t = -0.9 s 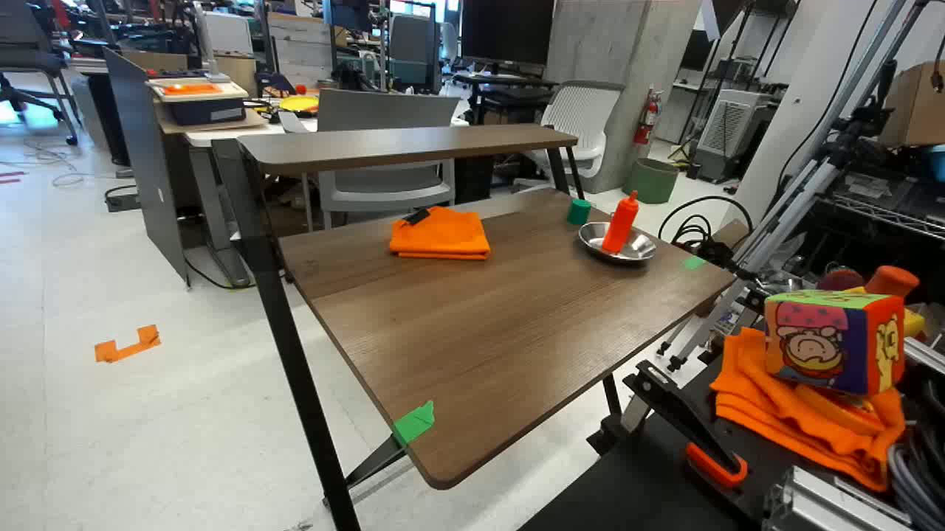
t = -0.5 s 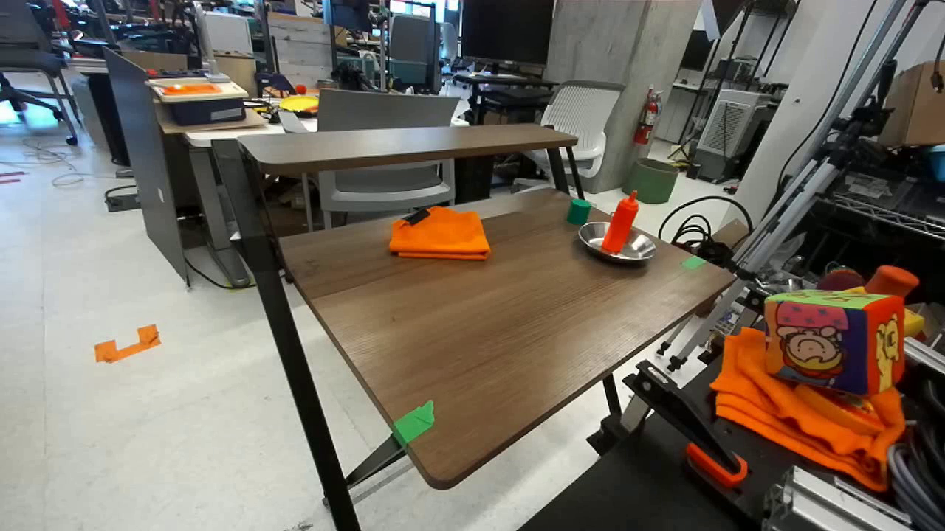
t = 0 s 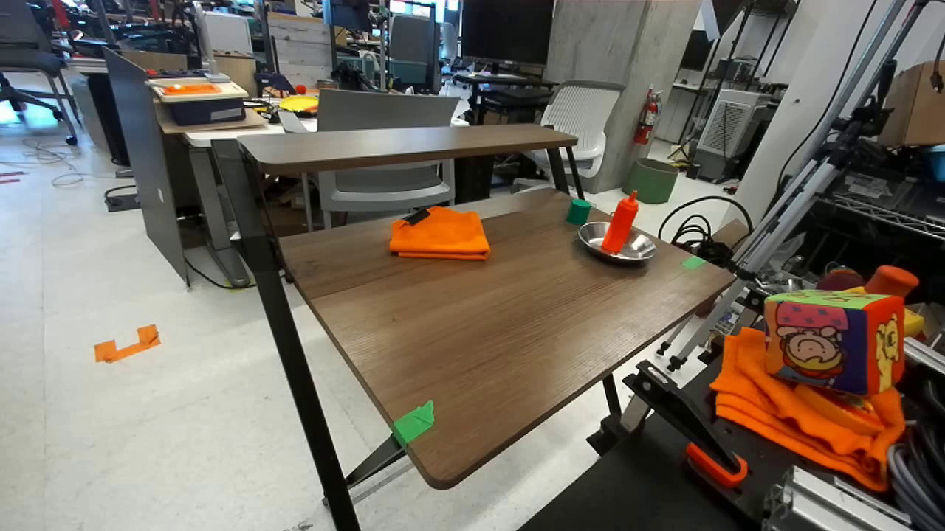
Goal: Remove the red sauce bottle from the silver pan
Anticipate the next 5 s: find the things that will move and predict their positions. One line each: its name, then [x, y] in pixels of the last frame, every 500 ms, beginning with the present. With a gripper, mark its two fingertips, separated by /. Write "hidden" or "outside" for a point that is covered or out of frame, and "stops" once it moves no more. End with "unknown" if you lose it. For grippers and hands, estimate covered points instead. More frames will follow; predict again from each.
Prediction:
red sauce bottle: [620, 223] [620, 223] [620, 223] [620, 223] [620, 223] [620, 222] [620, 222] [619, 215] [600, 183] [581, 183] [586, 242]
gripper: outside outside [789, 59]/[744, 63] [714, 127]/[678, 131] [679, 166]/[646, 173] [658, 192]/[627, 199] [644, 209]/[623, 214] [637, 205]/[625, 208] [625, 141]/[613, 143] [598, 167]/[588, 171] [603, 225]/[594, 232]

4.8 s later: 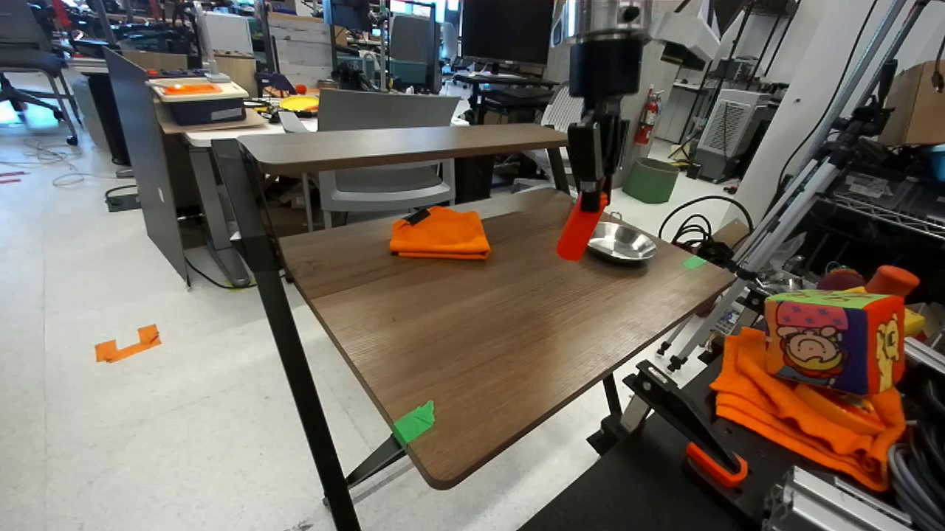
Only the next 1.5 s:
red sauce bottle: [582, 224] [591, 270] [595, 277] [598, 280]
gripper: [601, 205]/[592, 211] [609, 249]/[600, 257] [617, 259]/[603, 271] [637, 214]/[604, 231]

